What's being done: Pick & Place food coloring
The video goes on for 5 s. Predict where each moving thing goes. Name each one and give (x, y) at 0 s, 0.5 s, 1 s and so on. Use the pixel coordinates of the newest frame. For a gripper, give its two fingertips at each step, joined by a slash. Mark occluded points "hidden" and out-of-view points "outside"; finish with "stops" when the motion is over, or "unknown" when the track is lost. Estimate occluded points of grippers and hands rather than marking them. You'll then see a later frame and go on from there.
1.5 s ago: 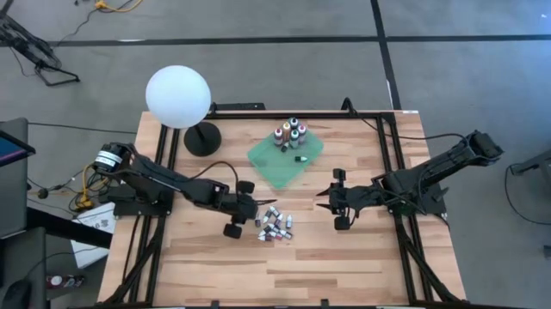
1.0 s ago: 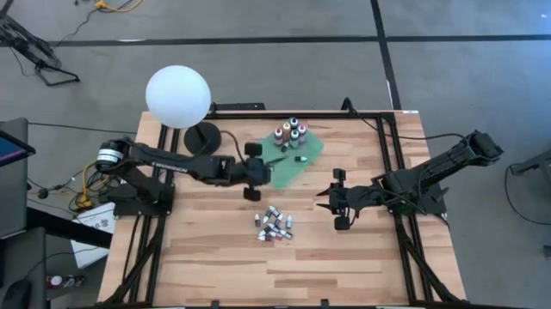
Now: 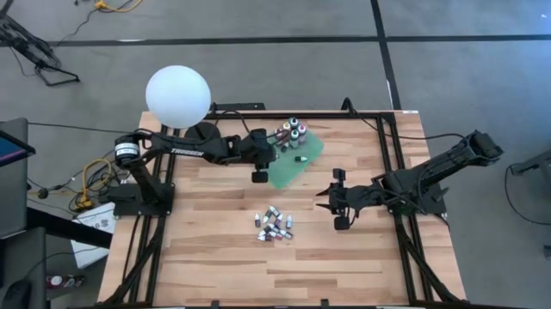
robot's left gripper: (274, 155)/(274, 159) (271, 157)/(271, 164) (260, 191)/(258, 199) (254, 209)/(253, 218) (252, 212)/(251, 221) stops
robot's right gripper: (317, 203)/(316, 196) (311, 208)/(311, 200) (294, 221)/(291, 214) (289, 228)/(286, 222) (289, 228)/(285, 222) (294, 225)/(291, 219) (296, 223)/(294, 217) (299, 223)/(297, 216) stops

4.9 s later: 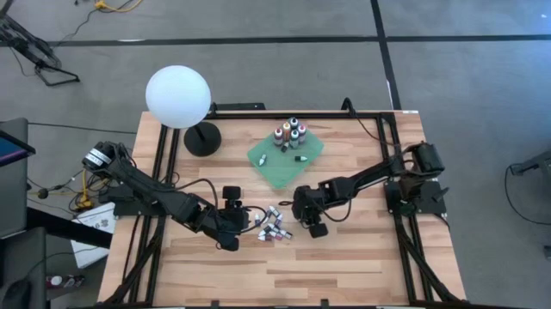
robot's left gripper: (250, 211)/(250, 220) (249, 211)/(249, 219) (249, 210)/(248, 219) (249, 210)/(248, 219) (249, 210)/(248, 219) (253, 209)/(252, 218) (257, 218)/(254, 224) (259, 219)/(255, 225) (261, 218)/(257, 224) (258, 216)/(254, 221) (253, 218)/(249, 223)
robot's right gripper: (300, 221)/(299, 217) (298, 203)/(297, 199) (301, 154)/(301, 150) (298, 148)/(299, 143) (298, 147)/(301, 139) (292, 166)/(292, 155) (302, 200)/(300, 190) (307, 226)/(304, 215) stops

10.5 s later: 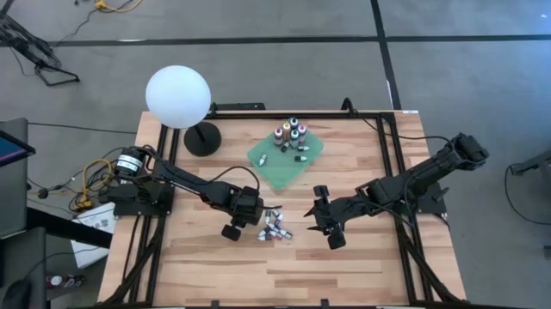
robot's left gripper: (250, 217)/(248, 220) (255, 214)/(253, 217) (271, 174)/(271, 178) (280, 144)/(281, 148) (280, 149)/(281, 152) (279, 146)/(281, 152) (279, 156)/(280, 163) (263, 190)/(263, 199) (250, 196)/(251, 204) stops
robot's right gripper: (308, 228)/(305, 217) (308, 228)/(305, 217) (310, 227)/(307, 217) (310, 227)/(307, 216) (310, 226)/(307, 216) (310, 224)/(307, 214) (308, 225)/(306, 214) (293, 228)/(290, 218) (284, 238)/(283, 229) stops

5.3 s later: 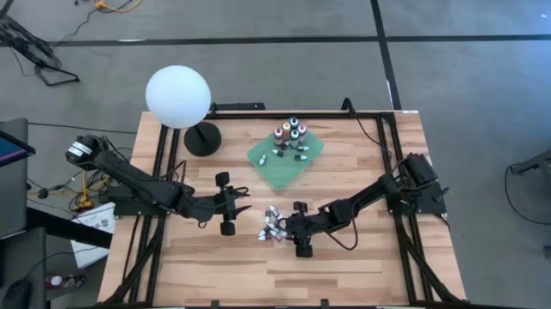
small food coloring bottle: (286, 234) (286, 234) (286, 234) hidden hidden (288, 167) hidden hidden hidden hidden hidden
robot's right gripper: (286, 238)/(286, 229) (286, 240)/(286, 231) (287, 237)/(287, 233) (288, 237)/(288, 233) (294, 233)/(293, 229) (286, 185)/(287, 181) (281, 155)/(282, 151) stops

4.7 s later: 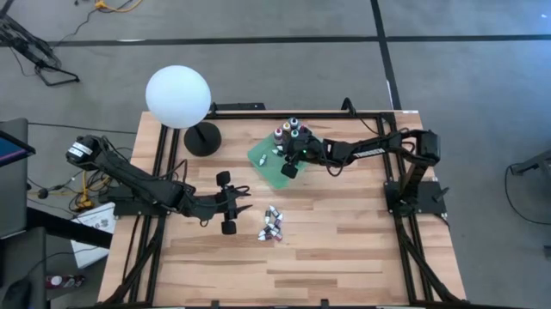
robot's left gripper: (251, 196)/(252, 204) (251, 196)/(252, 204) (251, 196)/(252, 204) (250, 196)/(251, 205) (251, 200)/(252, 208) (251, 201)/(252, 209) (251, 201)/(251, 209) (251, 208)/(251, 216) (253, 218)/(252, 226) (258, 230)/(256, 239) (263, 238)/(261, 247)
robot's right gripper: (280, 151)/(282, 147) (279, 153)/(282, 145) (275, 159)/(278, 148) (281, 167)/(283, 156) (294, 195)/(294, 184) (309, 208)/(308, 199) (319, 221)/(317, 212) (317, 233)/(314, 224) (320, 231)/(318, 222) stops

